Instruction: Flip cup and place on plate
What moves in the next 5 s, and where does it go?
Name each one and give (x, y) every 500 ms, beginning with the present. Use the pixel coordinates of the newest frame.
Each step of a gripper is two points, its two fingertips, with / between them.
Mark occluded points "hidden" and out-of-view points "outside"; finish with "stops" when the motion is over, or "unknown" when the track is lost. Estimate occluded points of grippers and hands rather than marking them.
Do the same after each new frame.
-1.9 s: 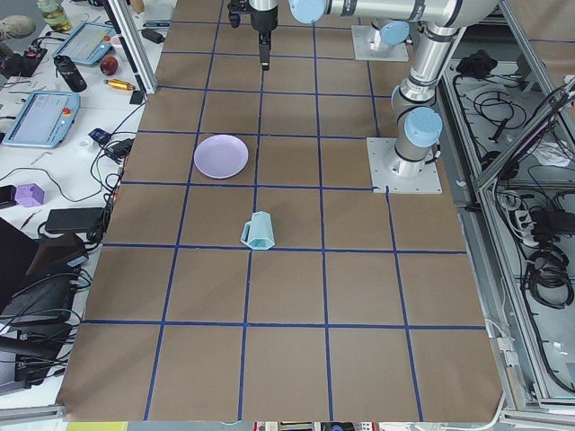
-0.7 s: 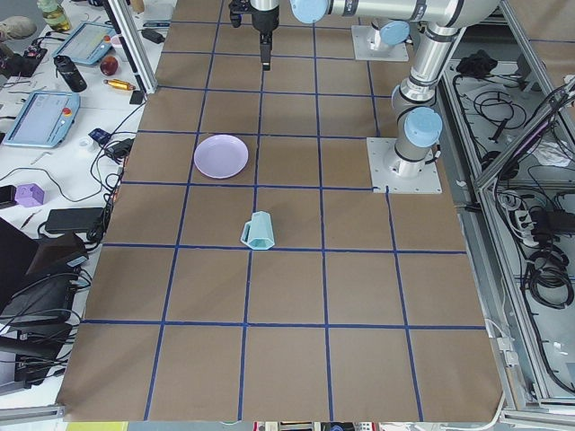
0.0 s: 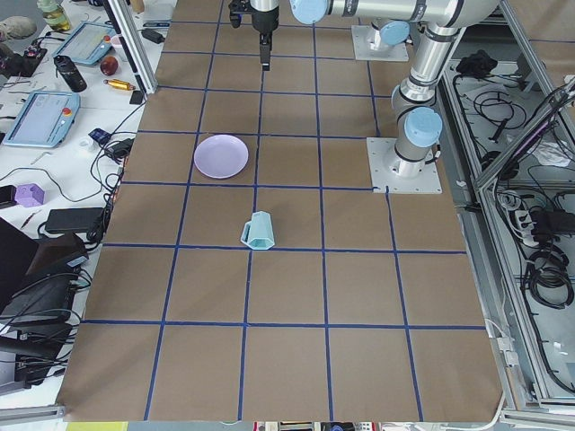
robot's left gripper: (266, 71)/(268, 52) (265, 79)/(265, 59) (262, 114)/(263, 93) (260, 172)/(264, 146) (264, 217)/(266, 190) (265, 246)/(265, 217) (261, 247)/(260, 219) (262, 245)/(260, 218) (260, 243)/(258, 219) (260, 235)/(259, 219) (259, 226)/(258, 219)

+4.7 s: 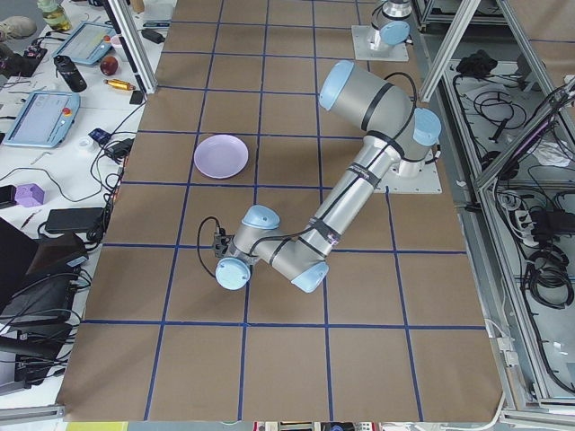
light blue faceted cup: hidden hidden (252, 214) (247, 198) (239, 168) (229, 144) (217, 132) (217, 138) (217, 146) stops
robot's left gripper: (260, 234)/(259, 219) (258, 223)/(258, 218) (255, 214)/(255, 213) (249, 178)/(249, 177) (249, 150)/(249, 149) (234, 130)/(235, 129) (225, 121)/(226, 121) (224, 131)/(225, 131) (226, 137)/(227, 137) (228, 139)/(228, 138) (224, 143)/(230, 136)

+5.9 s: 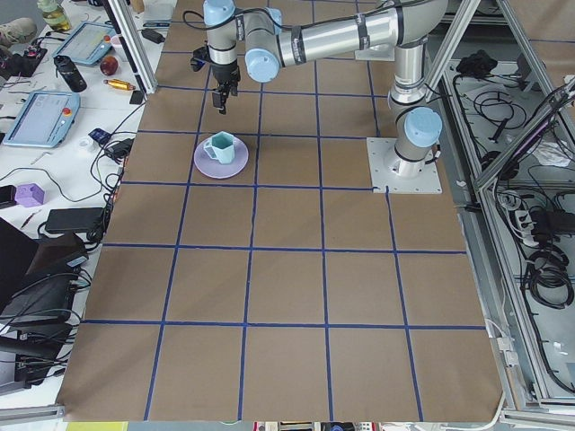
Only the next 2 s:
robot's left gripper: (224, 114)/(234, 97) (245, 79)/(251, 61) (263, 60)/(267, 42) (278, 63)/(280, 45) (280, 63)/(282, 45)

